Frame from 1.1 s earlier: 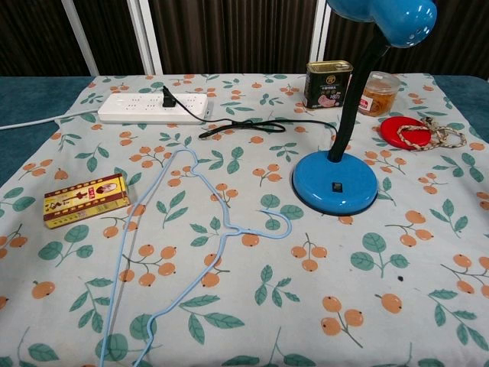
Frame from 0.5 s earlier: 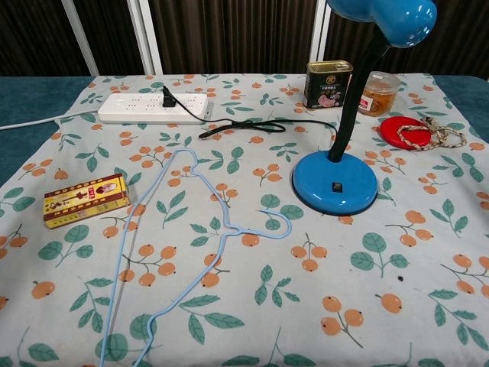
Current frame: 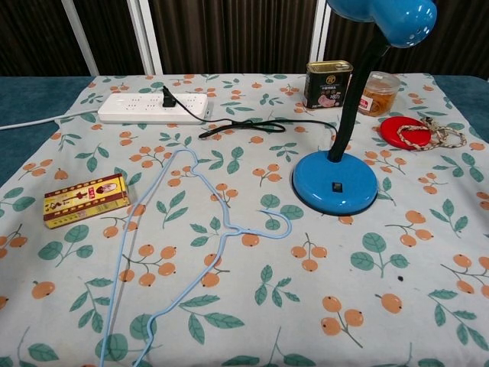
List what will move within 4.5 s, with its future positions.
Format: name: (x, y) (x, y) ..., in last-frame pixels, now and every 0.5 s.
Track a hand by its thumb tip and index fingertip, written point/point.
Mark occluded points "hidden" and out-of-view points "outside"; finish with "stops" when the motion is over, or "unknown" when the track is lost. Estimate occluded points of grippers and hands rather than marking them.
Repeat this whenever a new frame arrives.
robot hand: outside outside (471, 215)/(416, 155) (432, 232)/(364, 174) (402, 234)/(342, 179) (395, 237)/(334, 185) (396, 241)/(333, 187) (400, 238)/(338, 182) (409, 223)/(351, 169) (487, 180)/(463, 124)

